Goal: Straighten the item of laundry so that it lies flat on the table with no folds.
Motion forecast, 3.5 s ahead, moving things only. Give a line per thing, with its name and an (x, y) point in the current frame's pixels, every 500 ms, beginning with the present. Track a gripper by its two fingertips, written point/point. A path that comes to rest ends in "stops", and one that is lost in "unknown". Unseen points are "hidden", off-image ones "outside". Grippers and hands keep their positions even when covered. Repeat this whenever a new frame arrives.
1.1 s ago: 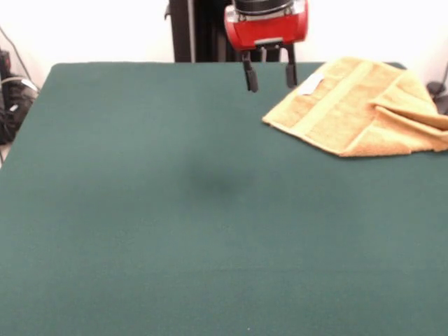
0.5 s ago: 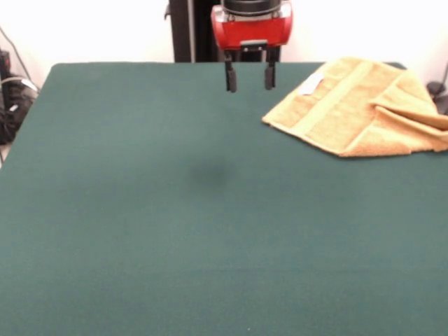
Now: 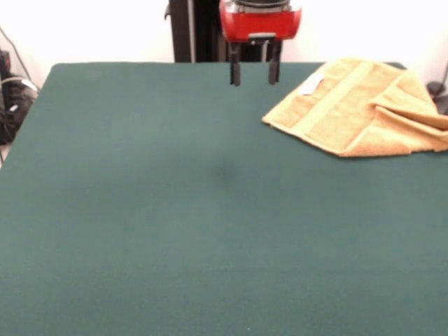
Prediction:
red robot gripper with black fingers: (236, 85)/(273, 83) (305, 80)/(343, 83) (331, 125)/(373, 127) (321, 146)/(364, 151) (351, 139)/(396, 143) (378, 107)/(424, 110) (375, 93)/(419, 94) (376, 101)/(420, 100)

